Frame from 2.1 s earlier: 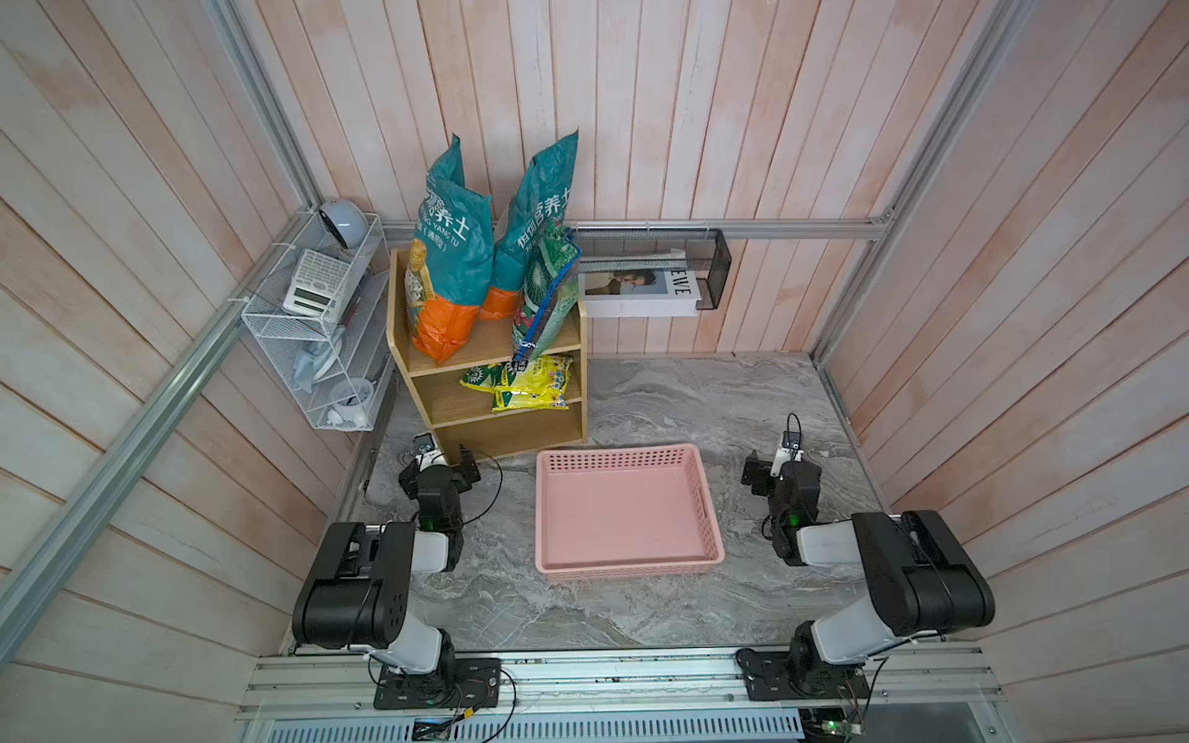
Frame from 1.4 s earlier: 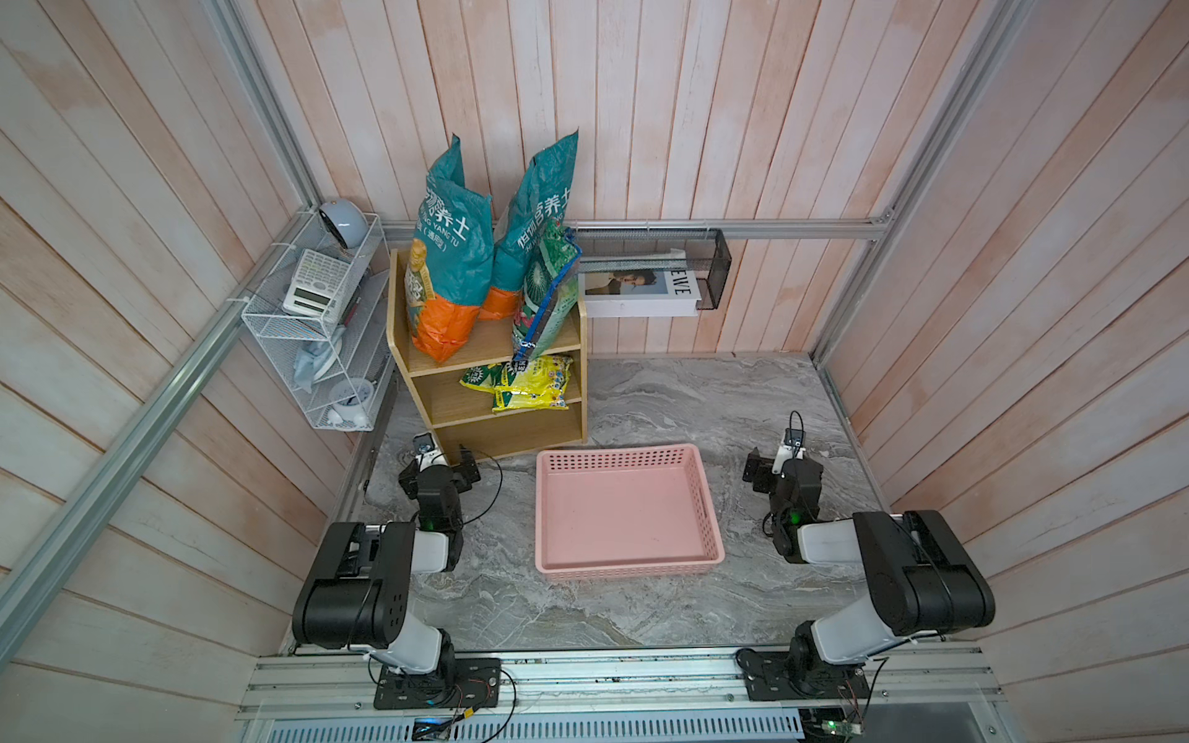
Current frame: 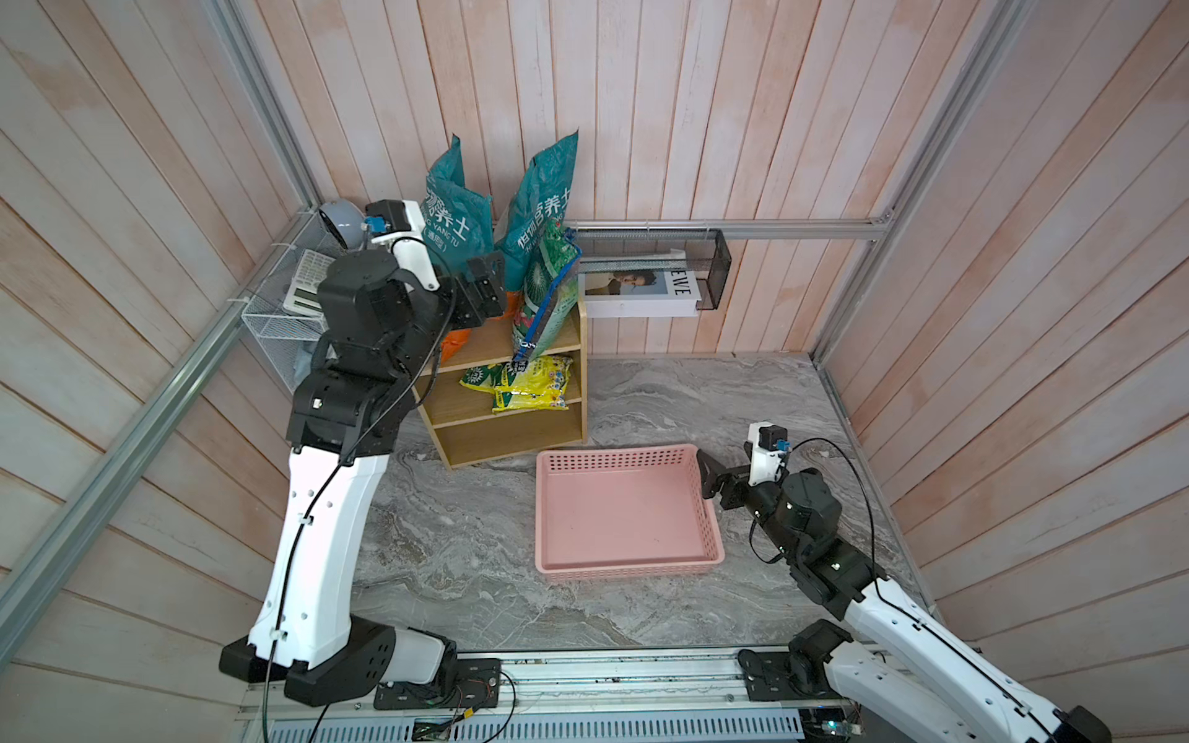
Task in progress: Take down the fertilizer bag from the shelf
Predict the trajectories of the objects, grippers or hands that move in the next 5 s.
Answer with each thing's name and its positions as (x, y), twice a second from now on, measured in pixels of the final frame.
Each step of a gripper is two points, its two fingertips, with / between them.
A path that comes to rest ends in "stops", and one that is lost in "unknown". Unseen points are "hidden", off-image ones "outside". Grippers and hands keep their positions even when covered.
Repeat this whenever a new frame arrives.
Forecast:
teal and orange soil bag: (448, 260) (448, 260) (447, 262) (447, 279) (488, 337) (583, 384) (689, 438) (588, 353) (519, 366) (557, 410) (592, 456)
robot's left gripper: (442, 269)/(503, 258) (452, 256)/(518, 250) (463, 223)/(484, 222) (448, 241)/(450, 241) (499, 293)/(501, 293) (616, 361)/(618, 361) (707, 405)/(708, 405) (590, 307)/(592, 307) (569, 281)/(571, 281) (684, 431)/(686, 432) (601, 460)/(603, 460)
robot's right gripper: (698, 453)/(744, 444) (696, 460)/(742, 447) (688, 464)/(733, 450) (685, 464)/(729, 450) (685, 462)/(731, 451) (712, 452)/(762, 453) (722, 453)/(772, 457) stops

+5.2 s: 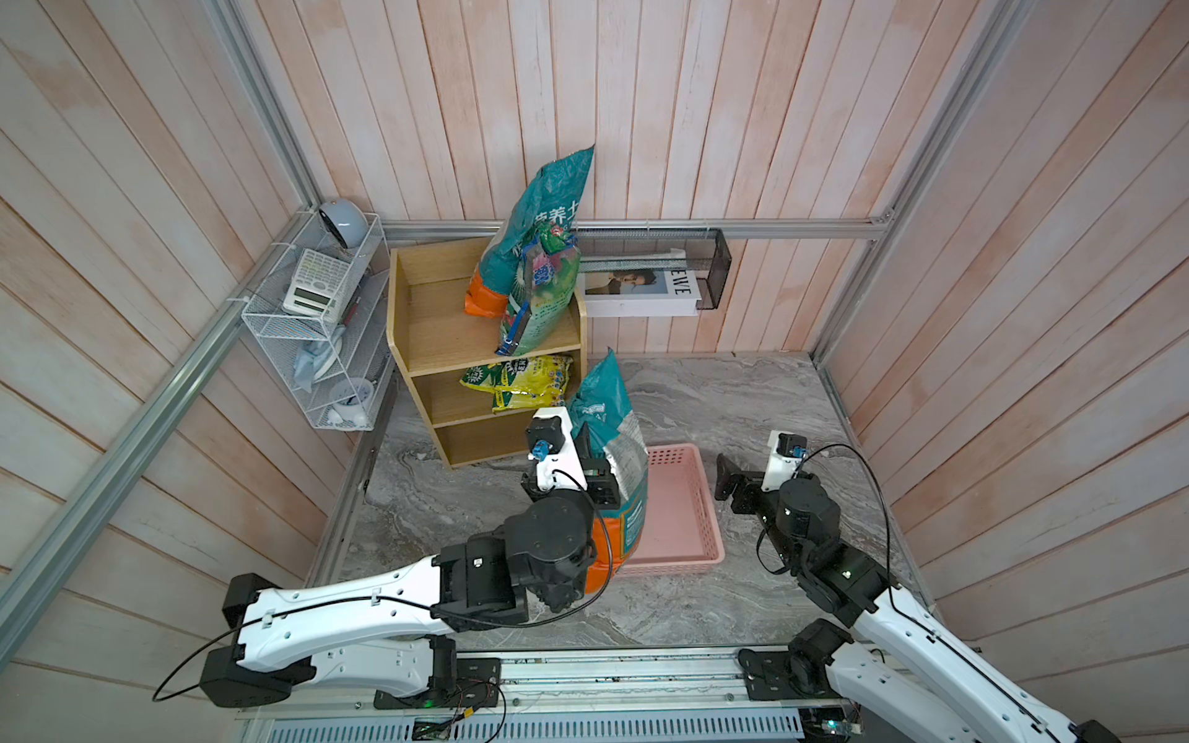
teal and orange soil bag: (606, 474) (634, 478) (655, 477) (671, 465) (683, 468) (689, 482) (693, 491) stops
robot's left gripper: (586, 427)/(588, 427) (639, 463)/(641, 464) (663, 454)/(665, 454) (688, 443)/(690, 443) (706, 454)/(708, 454) (709, 475)/(728, 471) (691, 457)/(760, 459) (459, 321)/(532, 300) (414, 269)/(487, 261) (445, 267)/(510, 271) (458, 224)/(517, 231)
robot's right gripper: (719, 457)/(768, 460) (720, 456)/(769, 460) (726, 453)/(776, 458) (746, 448)/(796, 458) (766, 447)/(814, 463) (762, 448)/(811, 463) (762, 449)/(810, 464) (758, 449)/(806, 463) stops

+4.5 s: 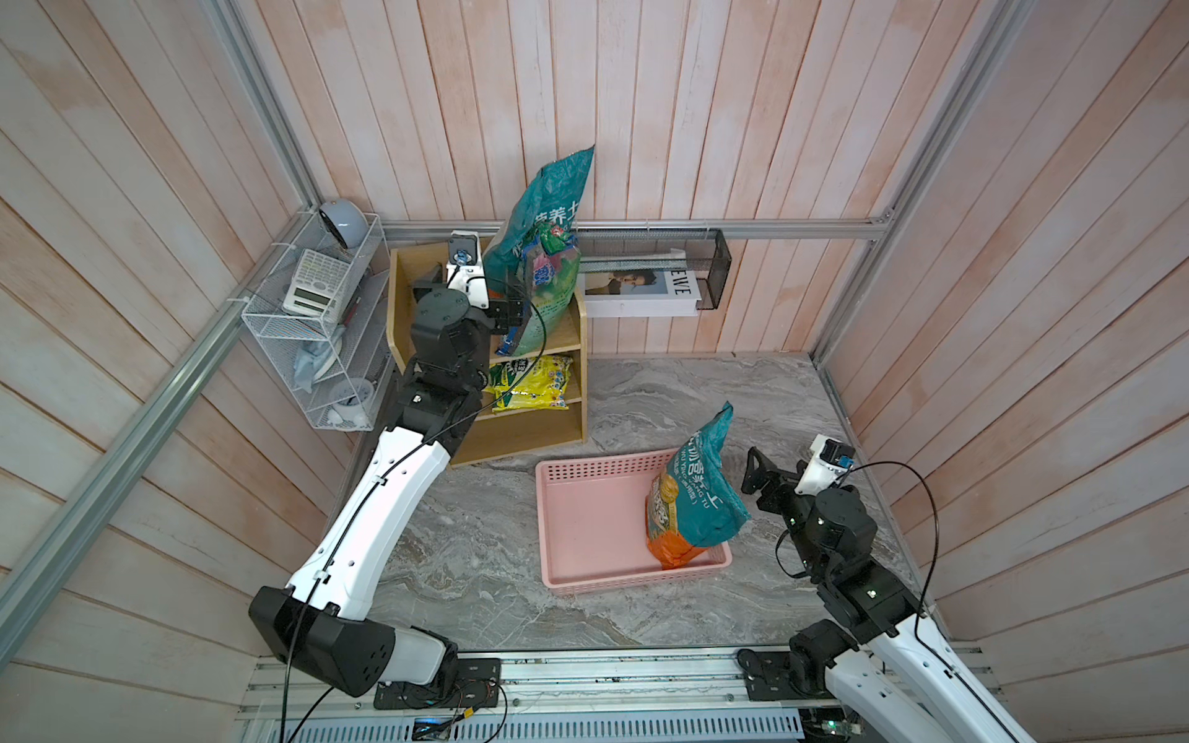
teal and orange soil bag: (531, 232) (528, 231) (499, 234) (452, 294) (524, 362) (629, 425) (659, 466) (636, 469) (629, 474) (632, 480) (633, 486)
robot's left gripper: (442, 267)/(508, 271) (454, 225)/(519, 232) (468, 228)/(470, 228) (421, 288)/(424, 287) (485, 379)/(487, 378) (644, 423)/(646, 423) (675, 442)/(677, 442) (646, 462)/(647, 462) (635, 460)/(637, 459) (656, 472)/(668, 470) (661, 458)/(717, 454)

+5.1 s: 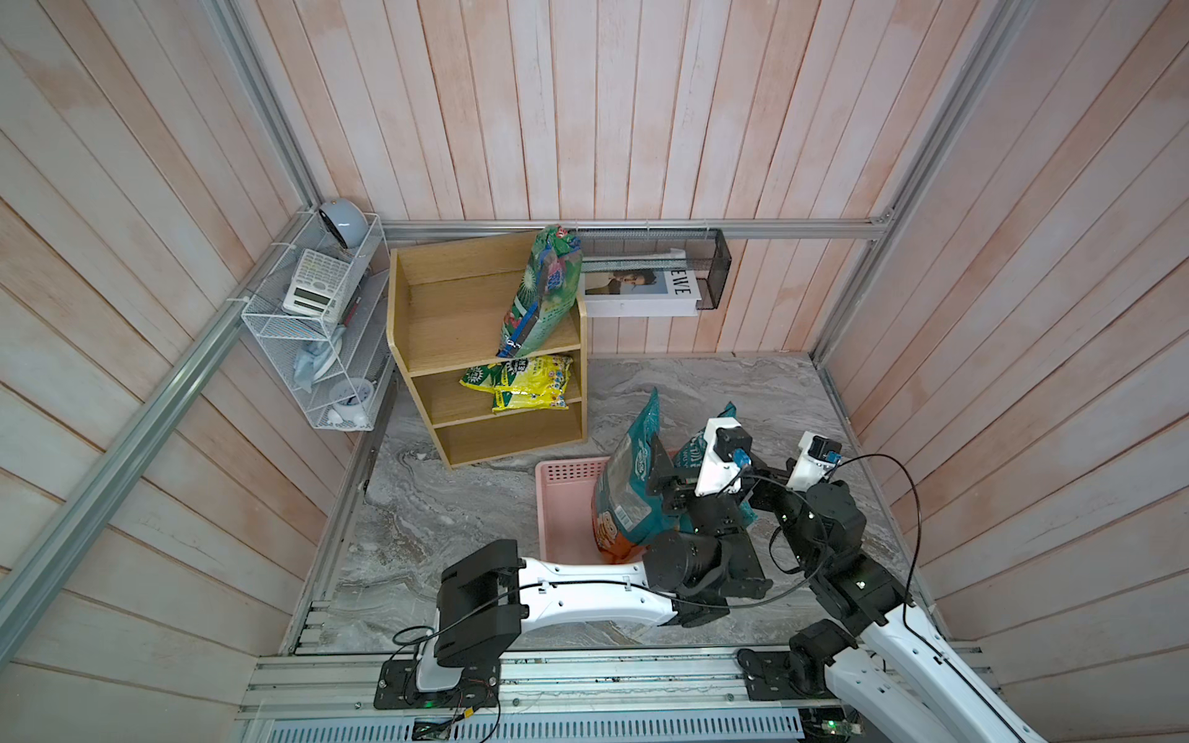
green multicolored bag: (542, 293) (542, 293) (542, 293) (544, 293) (544, 293) (537, 301) (566, 414) (579, 462) (583, 470) (585, 486) (584, 505)
robot's left gripper: (655, 434)/(714, 430) (545, 307)/(612, 300) (471, 289)/(547, 290) (500, 286)/(564, 294) (537, 255)/(552, 257) (519, 275)/(521, 275) (541, 372)/(543, 372) (561, 413)/(563, 413) (573, 432)/(575, 432) (593, 443)/(594, 443) (605, 466)/(607, 465)

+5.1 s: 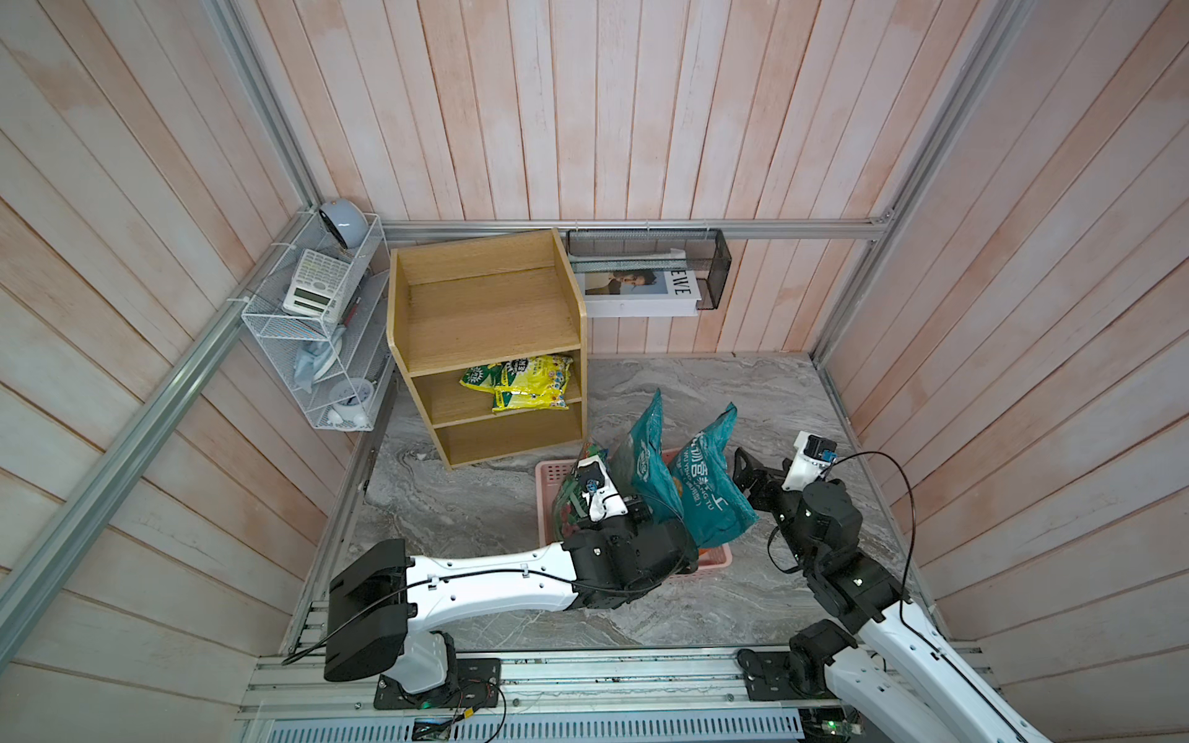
robot's left gripper: (607, 473)/(608, 473) (600, 491)/(609, 488) (548, 461)/(593, 443) (506, 458)/(529, 445) (485, 435)/(501, 419) (482, 403)/(497, 388) (489, 405)/(505, 388) (488, 405)/(502, 391) (474, 387)/(490, 372) (489, 408)/(499, 398) (493, 389)/(503, 380)

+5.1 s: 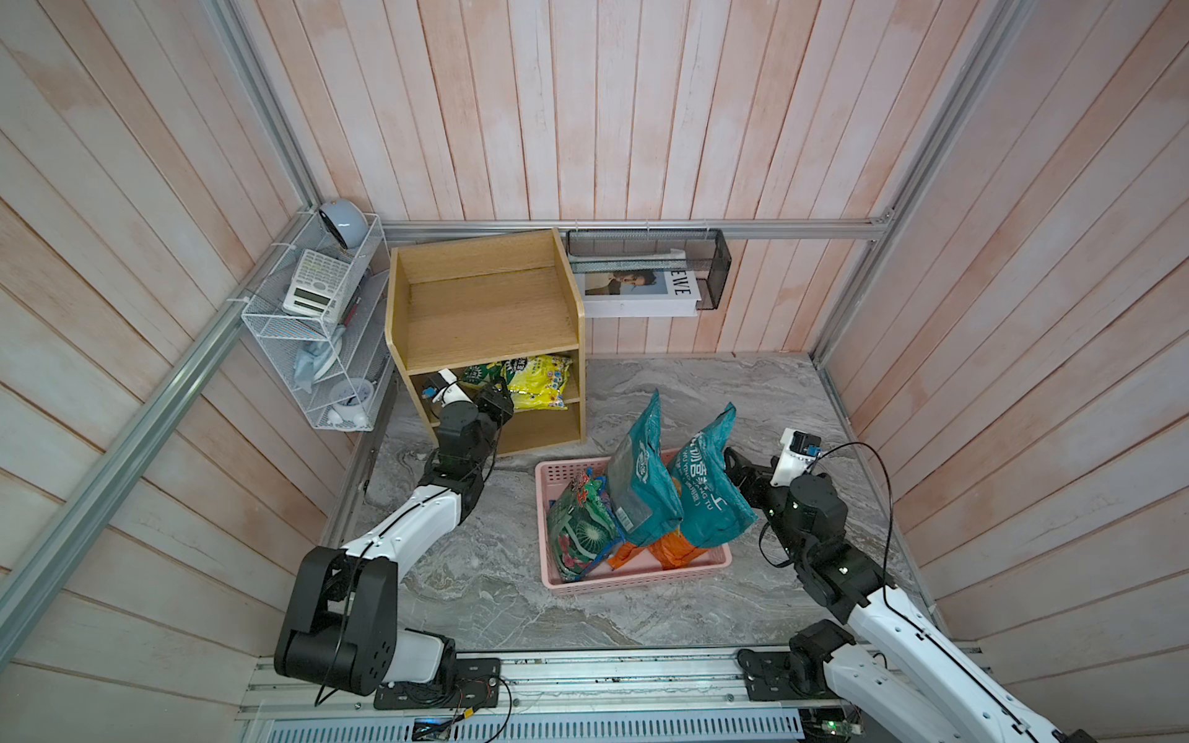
yellow fertilizer packet: (533, 383) (533, 383) (531, 383) (515, 390) (502, 405) (552, 461) hidden hidden (651, 515) (644, 521) (641, 533)
robot's left gripper: (492, 389)/(503, 379) (492, 391)/(504, 378) (500, 380)/(501, 379) (485, 386)/(487, 385) (488, 364)/(491, 362) (553, 436)/(557, 435) (631, 487)/(636, 487) (663, 494)/(667, 494) (679, 500)/(683, 500) (675, 503)/(679, 502) (667, 518)/(670, 517)

